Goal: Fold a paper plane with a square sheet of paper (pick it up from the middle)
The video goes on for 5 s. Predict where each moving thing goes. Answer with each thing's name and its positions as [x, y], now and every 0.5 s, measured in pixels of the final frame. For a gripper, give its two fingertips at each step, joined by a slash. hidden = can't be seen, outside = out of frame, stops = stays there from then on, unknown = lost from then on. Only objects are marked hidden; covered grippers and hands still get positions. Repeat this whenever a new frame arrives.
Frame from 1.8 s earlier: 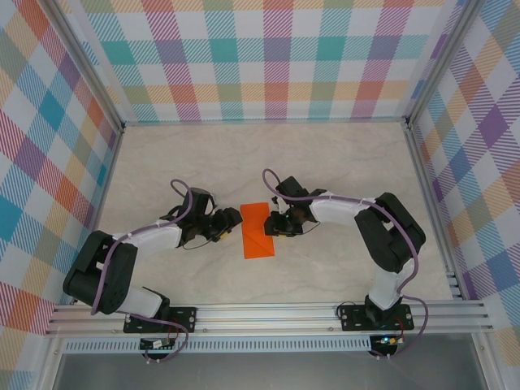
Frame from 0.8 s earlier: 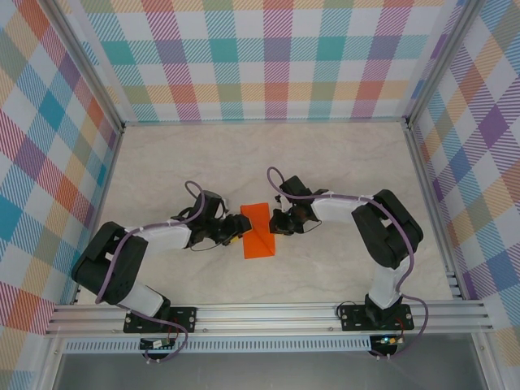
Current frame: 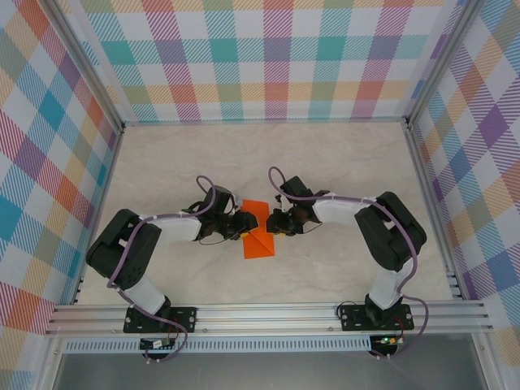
orange folded paper: [258, 230] [257, 228] [231, 206] [210, 197] [227, 205] [238, 210] [242, 213] [242, 215] [247, 219] [261, 227] [265, 229]
robot's left gripper: [252, 231]/[259, 227] [255, 227]/[256, 227] [233, 195]/[233, 195] [220, 196]/[220, 196] [239, 212]/[240, 212] [248, 210]/[265, 215] [206, 207]/[232, 200] [176, 227]/[201, 211] [174, 230]/[199, 213] [185, 225]/[208, 210] [222, 221]/[238, 212]
robot's right gripper: [268, 231]/[274, 232] [280, 214]/[299, 218] [304, 213]/[332, 221] [315, 217]/[343, 227] [320, 219]/[349, 230] [321, 219]/[349, 231] [284, 210]/[311, 217] [223, 203]/[247, 207] [219, 213]/[243, 214] [242, 236]/[264, 227] [266, 223]/[291, 227]

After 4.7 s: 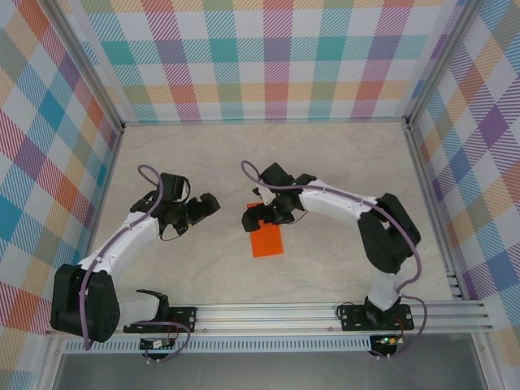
robot's left gripper: [195, 222]/[216, 208] [244, 219]/[256, 214] [249, 220]/[261, 216] [251, 220]/[262, 215] [254, 220]/[264, 216] [260, 221]/[267, 218] [257, 227]/[264, 225] [255, 224]/[262, 222] stops
robot's right gripper: [248, 228]/[271, 223] [277, 234]/[297, 240] [274, 242]/[286, 247] [273, 246]/[283, 250] [282, 251]/[283, 251] [279, 250]/[280, 250] [270, 243]/[271, 244] [266, 239]/[267, 240] [264, 237]/[265, 237] stops

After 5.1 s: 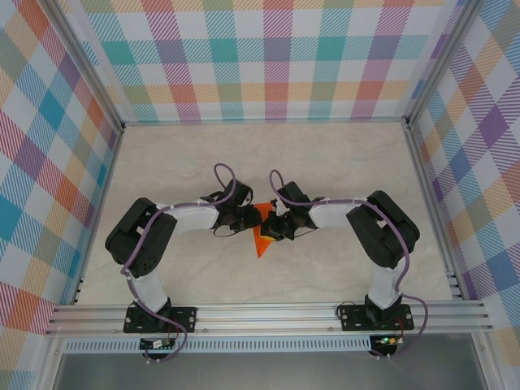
robot's left gripper: [255, 223]/[260, 222] [255, 223]/[260, 222] [255, 223]/[259, 222] [256, 222]/[259, 221] [256, 217]/[258, 217] [257, 217]/[258, 217] [257, 217]/[258, 217] [257, 217]/[258, 217] [234, 208]/[238, 206] [239, 216]/[242, 214] [255, 224]/[256, 223]

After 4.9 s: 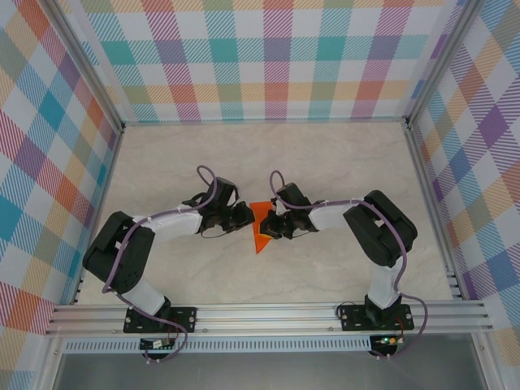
robot's left gripper: [252, 221]/[254, 220] [257, 231]/[257, 231] stops
robot's right gripper: [260, 233]/[260, 233] [260, 233]/[260, 233] [262, 231]/[262, 231] [270, 233]/[270, 233] [272, 229]/[272, 229] [277, 225]/[277, 225] [283, 216]/[283, 216] [263, 244]/[263, 244] [260, 247]/[260, 247] [260, 249]/[260, 249] [258, 252]/[258, 252]

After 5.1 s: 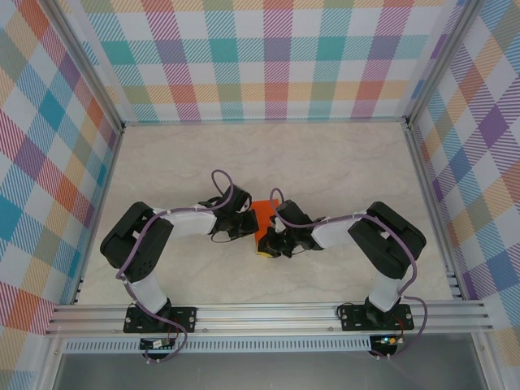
robot's left gripper: [255, 229]/[255, 229] [255, 229]/[255, 229] [255, 229]/[255, 229] [249, 239]/[250, 239] [261, 245]/[261, 245] [258, 244]/[258, 244] [257, 244]/[257, 244] [257, 243]/[257, 243] [257, 242]/[257, 242] stops
robot's right gripper: [258, 252]/[258, 252] [263, 237]/[263, 237] [264, 240]/[264, 240] [264, 240]/[264, 240] [263, 239]/[263, 239] [265, 239]/[265, 239] [277, 224]/[277, 224] [268, 227]/[268, 227] [268, 232]/[268, 232] stops

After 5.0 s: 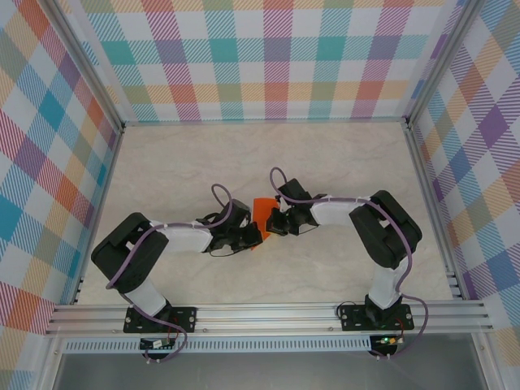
orange folded paper: [265, 219] [265, 219] [265, 219] [265, 219] [265, 219] [265, 219] [265, 219] [267, 215] [274, 206] [269, 210] [263, 211]
robot's left gripper: [261, 242]/[261, 242] [256, 248]/[256, 248] [244, 251]/[245, 251] [254, 229]/[258, 229] [254, 228]/[255, 228] [252, 228]/[252, 228] [252, 228]/[252, 228] [249, 229]/[252, 229] [231, 219]/[250, 215] [227, 220]/[248, 222] [232, 219]/[252, 227]
robot's right gripper: [268, 231]/[268, 231] [267, 231]/[267, 231] [266, 228]/[269, 229] [274, 214]/[285, 219] [275, 218]/[287, 225] [273, 219]/[283, 225] [269, 223]/[275, 227] [269, 223]/[269, 223] [279, 213]/[279, 213] [275, 216]/[275, 216] [264, 211]/[264, 211]

